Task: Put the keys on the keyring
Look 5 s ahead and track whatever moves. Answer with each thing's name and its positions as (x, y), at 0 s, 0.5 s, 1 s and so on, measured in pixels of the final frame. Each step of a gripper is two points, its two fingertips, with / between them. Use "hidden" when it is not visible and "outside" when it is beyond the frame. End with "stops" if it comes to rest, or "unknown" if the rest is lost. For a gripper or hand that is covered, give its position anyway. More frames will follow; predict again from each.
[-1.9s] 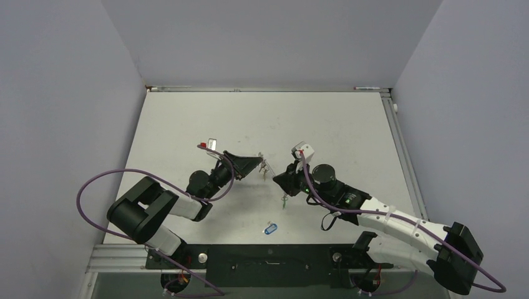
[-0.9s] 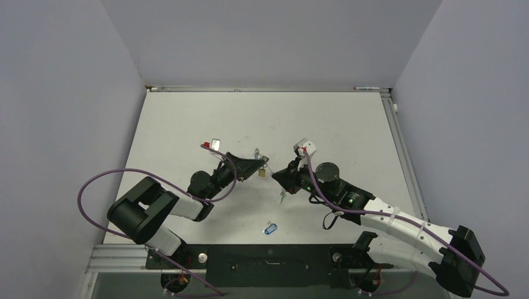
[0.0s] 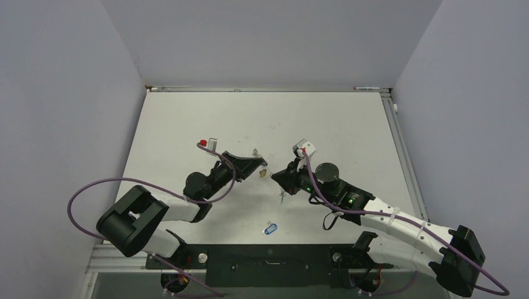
robot's left gripper: (262, 158)/(263, 158) (262, 161)/(262, 161) (266, 165)/(267, 165) (264, 165)/(265, 165) (242, 153)/(252, 160) (245, 164)/(253, 167) (251, 163)/(256, 166) (254, 163)/(257, 165) (253, 161)/(257, 163) (254, 160)/(255, 161) (251, 166)/(252, 167)
robot's right gripper: (272, 176)/(274, 175) (268, 178)/(280, 167) (262, 178)/(275, 164) (264, 177)/(266, 174) (266, 175)/(269, 172) (267, 172)/(269, 169) (265, 173)/(268, 171) (264, 173)/(266, 170) (264, 174)/(266, 171) (262, 175)/(264, 173) (260, 182)/(263, 178)

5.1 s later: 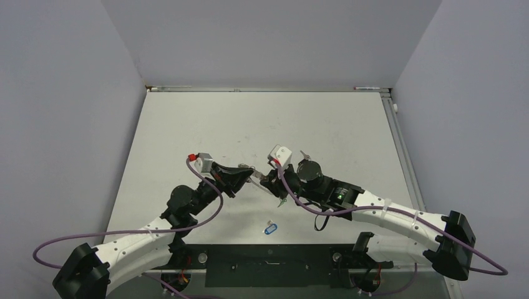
large metal keyring with tagged keys: (262, 181) (252, 182) (250, 191) (251, 193) (251, 196) (250, 196) (250, 195) (253, 193) (259, 199) stops
robot's left gripper: (251, 168)/(252, 169) (252, 170)/(253, 171) (250, 172)/(251, 173) (250, 178)/(250, 179) (251, 181)/(251, 183) (251, 180)/(252, 182) (250, 180)/(250, 183) (247, 176)/(250, 191) (243, 165)/(250, 178) (247, 180)/(251, 194) (254, 186)/(255, 194)
robot's right gripper: (261, 182)/(263, 179) (251, 194)/(256, 180) (263, 175)/(267, 163) (257, 189)/(257, 178) (254, 189)/(254, 178) (252, 187)/(252, 184) (252, 187)/(252, 184) (255, 183)/(255, 180) (263, 188)/(263, 185) (264, 189)/(265, 186) (262, 192)/(262, 189)

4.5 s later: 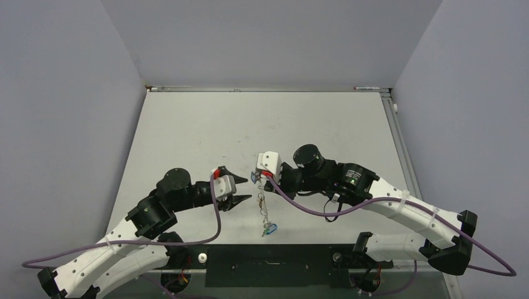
large metal keyring with tagged keys: (262, 200) (262, 202) (262, 203) (259, 203) (255, 203) (249, 205) (245, 208) (246, 210) (245, 211) (241, 209) (240, 208)
robot's left gripper: (248, 181)/(251, 194) (254, 186)/(256, 194) (257, 188)/(257, 192) (258, 189)/(258, 192) (253, 190)/(253, 192) (245, 191)/(246, 193) (242, 194)/(243, 196) (238, 198)/(238, 200) stops
robot's right gripper: (264, 189)/(265, 186) (262, 192)/(262, 189) (261, 194)/(261, 191) (261, 194)/(261, 191) (256, 198)/(260, 176) (264, 198)/(267, 180) (258, 205)/(258, 190) (248, 206)/(247, 194) (242, 206)/(240, 195) stops

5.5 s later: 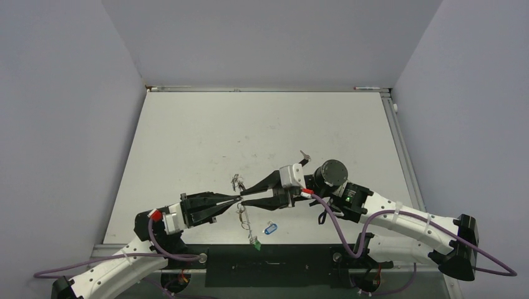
robot's right gripper: (241, 203)/(240, 194) (239, 199)/(238, 195) (241, 197)/(241, 194) (243, 194)/(243, 190) (242, 196)/(242, 192) (242, 195)/(242, 192) (243, 196)/(243, 192) (243, 196)/(243, 192) (243, 197)/(243, 193) (243, 197)/(243, 194) (241, 200)/(242, 181)

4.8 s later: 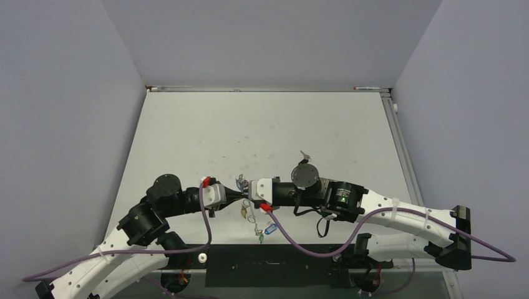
robot's left gripper: (244, 194)/(245, 196) (247, 195)/(247, 196) (243, 195)/(243, 197) (245, 194)/(245, 196) (247, 193)/(247, 195) (246, 192)/(246, 194) (245, 192)/(245, 193) (244, 190)/(245, 192) (243, 186)/(246, 194) (235, 184)/(241, 202) (235, 195)/(237, 205)
robot's right gripper: (243, 197)/(243, 191) (255, 185)/(258, 169) (249, 200)/(248, 190) (243, 200)/(242, 191) (241, 198)/(240, 189) (250, 192)/(249, 183) (246, 194)/(246, 185) (244, 194)/(244, 188) (244, 191)/(244, 187) (242, 201)/(242, 198) (246, 201)/(246, 198)

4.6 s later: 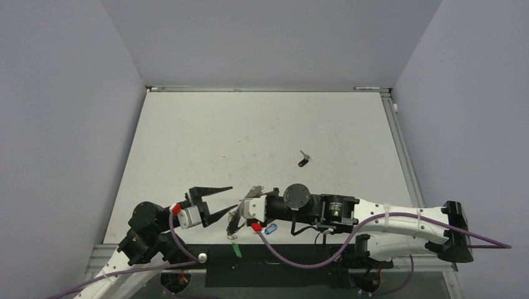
robot's left gripper: (233, 188)/(238, 203) (238, 196)/(239, 206) (244, 200)/(244, 207) (246, 203)/(246, 205) (248, 197)/(249, 199) (245, 195)/(245, 197) (245, 195)/(245, 197) (246, 196)/(247, 198) (247, 195)/(247, 197) (247, 195)/(247, 197) (236, 184)/(243, 213)
robot's right gripper: (244, 202)/(244, 198) (246, 202)/(246, 199) (246, 204)/(246, 201) (247, 205)/(247, 202) (253, 198)/(256, 185) (255, 201)/(257, 188) (251, 205)/(251, 192) (248, 202)/(248, 193) (247, 201)/(247, 193) (247, 199)/(247, 195) (251, 195)/(251, 191)

